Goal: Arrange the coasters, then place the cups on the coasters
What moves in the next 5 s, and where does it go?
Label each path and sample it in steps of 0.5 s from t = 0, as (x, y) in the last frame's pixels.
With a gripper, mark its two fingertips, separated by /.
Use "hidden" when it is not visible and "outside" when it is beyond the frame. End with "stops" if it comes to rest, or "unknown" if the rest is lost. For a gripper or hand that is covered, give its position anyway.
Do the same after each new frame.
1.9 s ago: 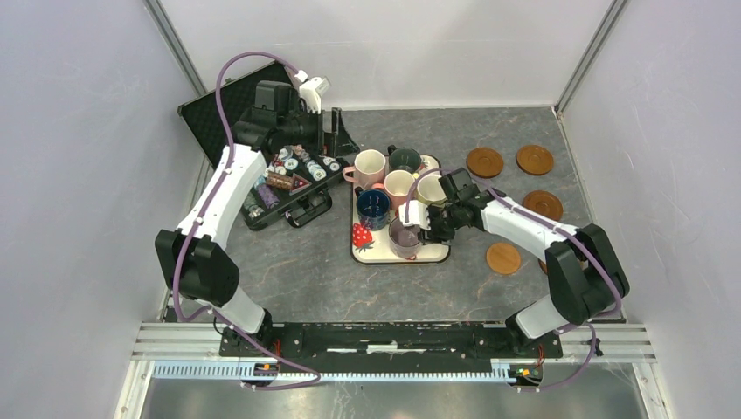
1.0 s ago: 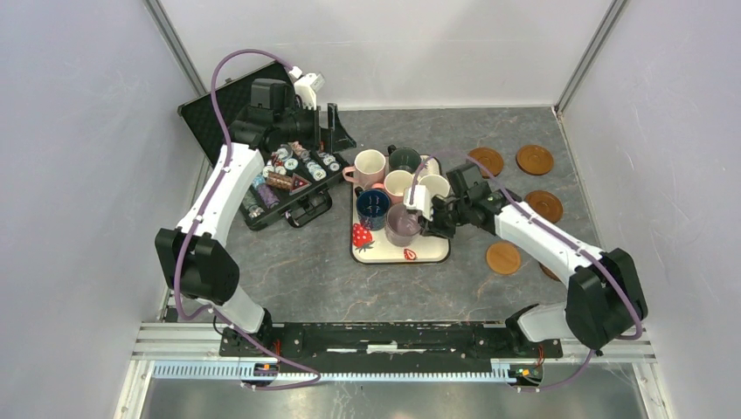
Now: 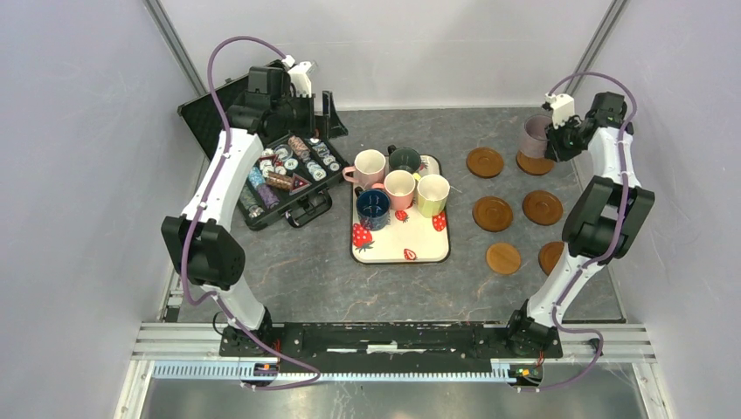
mauve mug: (536, 137) (535, 140) (541, 142) (538, 146) (537, 148) stops
robot's left gripper: (321, 128)/(346, 131) (317, 130)/(343, 133) (317, 131)/(343, 134) (317, 131)/(343, 134) (318, 132)/(343, 135) (319, 134)/(344, 137) (320, 135)/(345, 138) (320, 146)/(343, 152) (327, 161)/(349, 173) stops
robot's right gripper: (545, 154)/(549, 152) (546, 157)/(550, 155) (550, 160)/(554, 158) (547, 165)/(550, 163) (547, 167)/(550, 165) (547, 168)/(557, 163) (550, 170)/(565, 161) (540, 142)/(565, 122) (453, 161)/(464, 138) (440, 185)/(449, 163) (437, 204)/(444, 182)

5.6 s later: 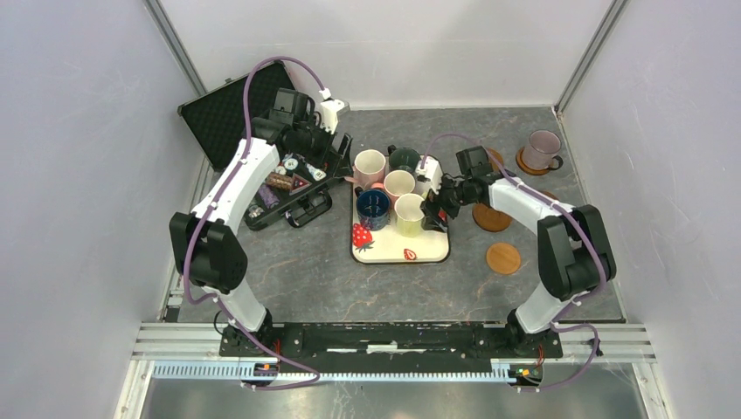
yellow-green mug: (410, 214) (411, 214) (410, 215) (408, 219) (414, 207) (450, 173) (488, 138) (487, 144) stops
robot's right gripper: (424, 226)/(432, 202) (435, 212)/(433, 184) (428, 219)/(421, 195) (426, 229)/(424, 213) (429, 224)/(429, 220) (469, 174)/(471, 170) (500, 160)/(503, 157) (499, 159)/(503, 157) (498, 164)/(502, 162) stops

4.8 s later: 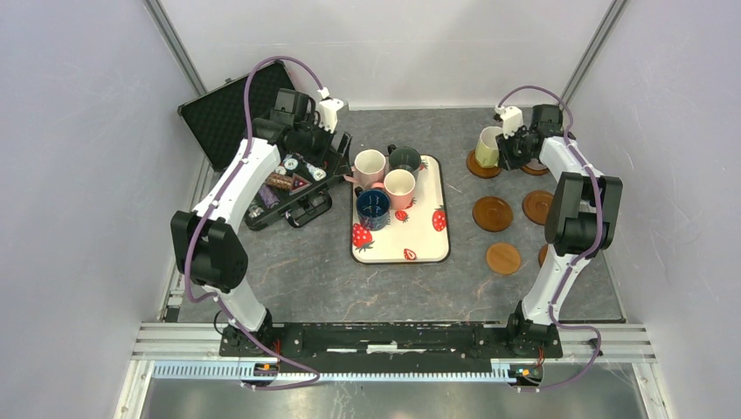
dark blue mug: (373, 208) (373, 208) (373, 208) (373, 208) (373, 208) (385, 216) (399, 222) (401, 222) (401, 226) (413, 223) (429, 215)
robot's left gripper: (327, 157)/(350, 170) (327, 157)/(350, 170) (328, 157)/(350, 170) (333, 170)/(353, 184) (354, 192)/(370, 206) (364, 208)/(378, 223) (382, 225)/(393, 245) (370, 200)/(378, 224) (373, 225)/(377, 248) (394, 251)/(396, 275) (418, 228)/(431, 250)
robot's right gripper: (500, 165)/(504, 162) (496, 168)/(512, 160) (500, 167)/(519, 156) (499, 151)/(521, 135) (486, 153)/(508, 135) (484, 158)/(506, 140) (483, 165)/(505, 146) (472, 181)/(490, 162) (471, 195)/(487, 177) (471, 209)/(486, 191) (476, 209)/(491, 192)

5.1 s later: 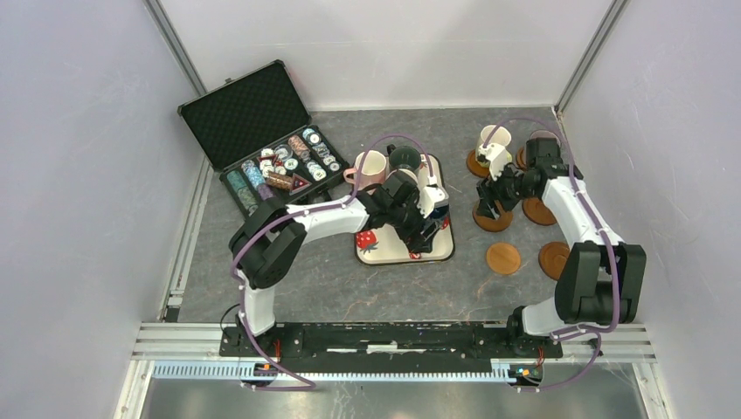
dark blue mug: (433, 213) (431, 211) (431, 211) (428, 207) (420, 208) (420, 207) (423, 205) (422, 201) (430, 200) (489, 188) (538, 190)
robot's left gripper: (419, 228)/(431, 250) (398, 213)/(404, 224) (414, 229)/(417, 236) (416, 219)/(428, 244) (358, 173)/(382, 192) (341, 181)/(368, 195) (340, 180)/(366, 194) (338, 179)/(365, 193) (343, 180)/(369, 195) (353, 173)/(377, 188) (358, 175)/(381, 190)
robot's right gripper: (476, 212)/(488, 197) (452, 222)/(457, 216) (444, 216)/(446, 214) (446, 198)/(459, 185) (432, 227)/(451, 207) (426, 237)/(445, 223) (433, 221)/(448, 210) (429, 218)/(438, 210) (446, 213)/(448, 210) (506, 202)/(508, 199) (556, 205)/(559, 203)

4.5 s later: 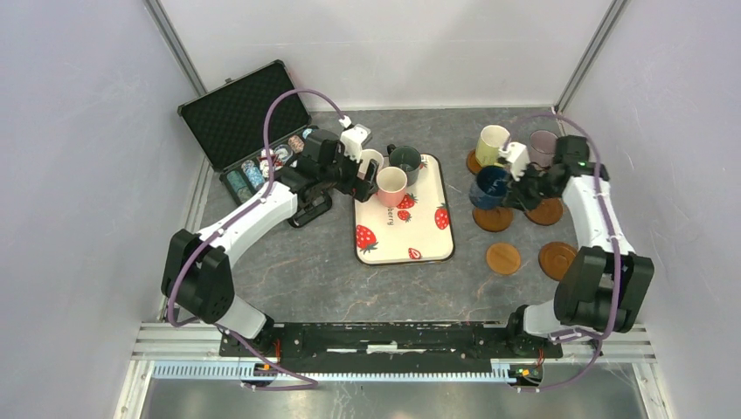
dark blue mug: (489, 188) (538, 190) (545, 192) stops
robot's left gripper: (353, 173)/(377, 188) (358, 175)/(381, 190) (358, 176)/(381, 192) (358, 178)/(380, 194) (357, 178)/(380, 194) (350, 166)/(371, 185) (343, 163)/(355, 186) (359, 111)/(381, 125) (383, 139)/(409, 142) (384, 149)/(409, 149) (405, 156)/(428, 158)
robot's right gripper: (505, 202)/(507, 199) (556, 205)/(559, 203) (565, 208)/(568, 206) (562, 213)/(564, 211) (560, 214)/(564, 210) (565, 209)/(586, 189) (532, 178)/(552, 155) (461, 160)/(478, 139) (470, 152)/(492, 134) (474, 152)/(496, 134) (478, 154)/(500, 136)

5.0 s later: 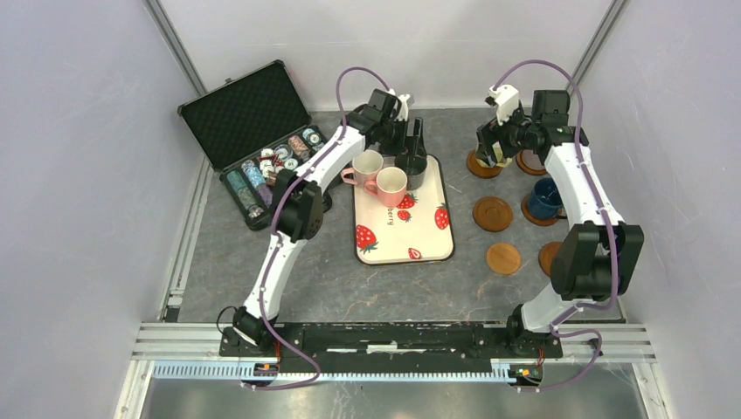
dark green mug: (410, 170) (423, 183) (431, 209) (430, 220) (430, 219) (429, 220) (426, 223) (425, 228) (425, 224) (466, 221) (518, 232)
robot's left gripper: (403, 155)/(426, 157) (421, 167)/(440, 176) (432, 196)/(440, 213) (430, 199)/(431, 220) (399, 142)/(406, 168) (377, 149)/(388, 170) (367, 144)/(381, 162) (349, 132)/(367, 145) (347, 128)/(366, 140) (357, 126)/(374, 135) (384, 138)/(400, 150)
robot's right gripper: (477, 154)/(500, 136) (479, 158)/(502, 139) (487, 162)/(510, 144) (485, 178)/(501, 154) (455, 201)/(448, 170) (449, 214)/(431, 189) (445, 219)/(432, 201) (446, 230)/(442, 216) (447, 228)/(447, 224) (483, 226)/(484, 221) (538, 250)/(540, 246)

